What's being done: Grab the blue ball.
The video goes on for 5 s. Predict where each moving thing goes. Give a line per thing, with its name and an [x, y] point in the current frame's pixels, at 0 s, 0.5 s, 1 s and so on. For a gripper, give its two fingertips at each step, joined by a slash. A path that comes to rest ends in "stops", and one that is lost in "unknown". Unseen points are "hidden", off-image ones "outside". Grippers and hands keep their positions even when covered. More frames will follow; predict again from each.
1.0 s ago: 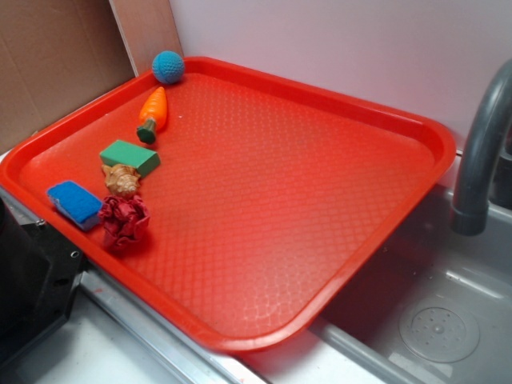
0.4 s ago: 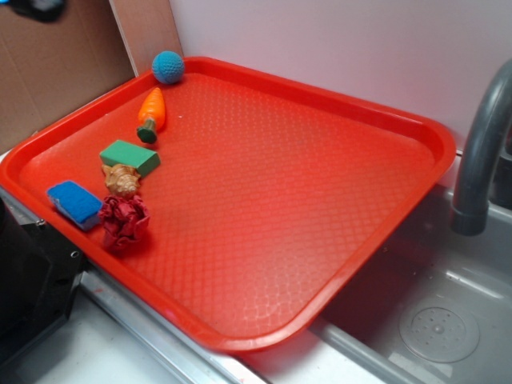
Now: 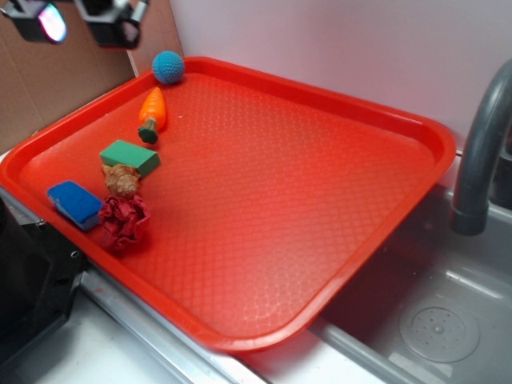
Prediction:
robot's right gripper: [62, 40]/[121, 44] [86, 64]/[145, 62] [87, 64]/[145, 62] [111, 83]/[162, 77] [109, 81]/[158, 74] [123, 74]/[171, 66] [130, 71]/[177, 61] [143, 70]/[188, 56] [148, 73]/[193, 59] [154, 74]/[198, 61] [161, 74]/[194, 66]

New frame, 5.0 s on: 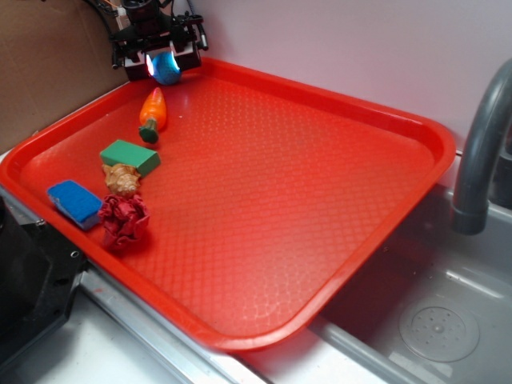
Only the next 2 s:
blue ball: [166, 68] [165, 69] [154, 83] [124, 29] [122, 10]
orange toy carrot: [152, 115] [152, 115] [156, 126] [149, 120] [141, 117]
robot's right gripper: [161, 74]/[194, 66] [162, 75]/[190, 68] [151, 76]/[175, 71] [122, 32]/[145, 25] [130, 12]/[152, 4]

